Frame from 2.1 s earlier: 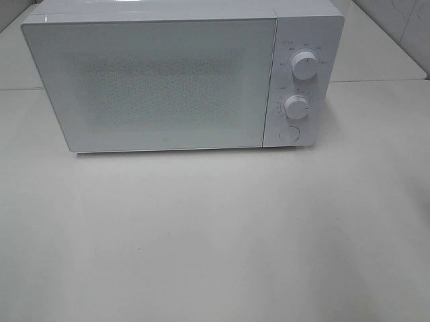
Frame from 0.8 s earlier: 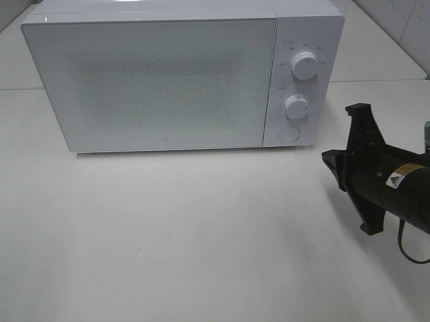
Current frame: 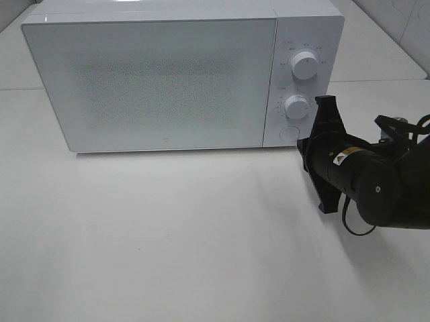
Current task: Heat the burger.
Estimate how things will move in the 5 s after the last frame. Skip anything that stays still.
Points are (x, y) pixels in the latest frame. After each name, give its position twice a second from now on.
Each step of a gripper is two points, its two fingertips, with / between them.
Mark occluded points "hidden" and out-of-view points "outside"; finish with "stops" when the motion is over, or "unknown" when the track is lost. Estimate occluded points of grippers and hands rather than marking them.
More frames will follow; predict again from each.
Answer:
white microwave door: (157, 86) (157, 86) (157, 86) (157, 86) (156, 92) (143, 110) (117, 133) (96, 152) stops
right gripper: (298, 142)/(299, 147) (290, 139)/(291, 144) (286, 134)/(287, 140) (288, 131)/(289, 136) (286, 131)/(286, 136) (283, 133)/(284, 139) (282, 140)/(283, 145) (282, 147)/(283, 151) (286, 151)/(288, 156) (294, 157)/(293, 163) (303, 175)/(304, 183)

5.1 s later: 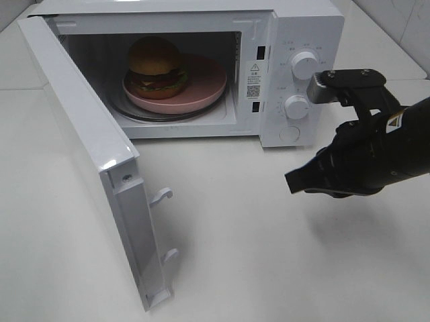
right gripper: (305, 178)/(306, 187) (315, 186)/(319, 192) (320, 191)/(322, 195) (309, 169)/(311, 173) (283, 144)/(285, 150) (239, 128)/(242, 140) (201, 126)/(204, 137) (183, 125)/(185, 137) (180, 112)/(180, 130) (181, 105)/(181, 125) (181, 107)/(180, 119)

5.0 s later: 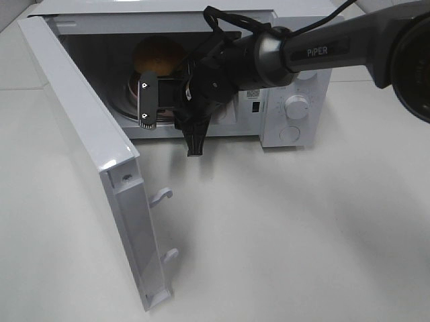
burger: (162, 68) (162, 70) (160, 76) (156, 84) (151, 82) (161, 98) (184, 104) (212, 103) (247, 113) (301, 117) (371, 124)
pink plate: (180, 86) (181, 88) (181, 93) (181, 99) (176, 95) (188, 112) (211, 120) (242, 124) (277, 139) (331, 149) (398, 156)
right gripper: (181, 107)/(180, 119) (182, 110)/(181, 119) (183, 115)/(182, 123) (191, 121)/(189, 129) (194, 118)/(193, 126) (213, 136)/(212, 144) (244, 146)/(243, 154) (284, 152)/(283, 160) (325, 176)/(323, 185) (380, 188)/(378, 198) (422, 194)/(422, 203)

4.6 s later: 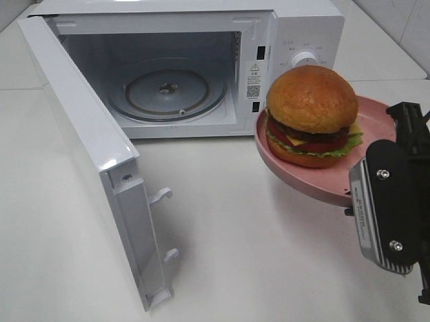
burger: (312, 117) (386, 126) (429, 141) hidden hidden hidden hidden hidden hidden hidden hidden
pink plate: (343, 150) (411, 157) (429, 171) hidden hidden hidden hidden hidden hidden (429, 229) (429, 229)
right gripper: (392, 190)/(390, 199) (429, 195)/(429, 204) (429, 205)/(429, 214) (429, 215)/(429, 224) (429, 225)/(429, 234) (429, 231)/(429, 241) (429, 234)/(429, 244) (429, 238)/(429, 247) (429, 233)/(428, 251) (428, 207)/(410, 230) (408, 188)/(389, 214)

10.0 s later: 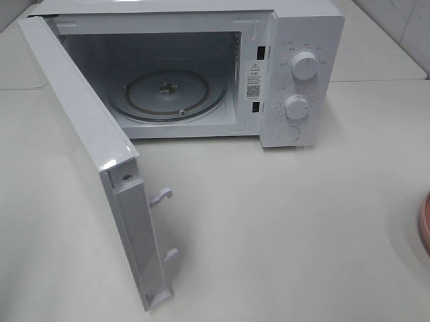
white microwave door: (96, 152) (96, 152) (96, 152) (96, 152) (96, 152) (113, 144) (139, 125) (153, 105) (157, 89) stops
left gripper: outside outside outside outside (11, 82)/(13, 91) (41, 84)/(43, 92) (83, 91)/(85, 99) (113, 70)/(115, 78) (144, 62)/(146, 70) (189, 66)/(191, 73) (214, 67)/(215, 73)

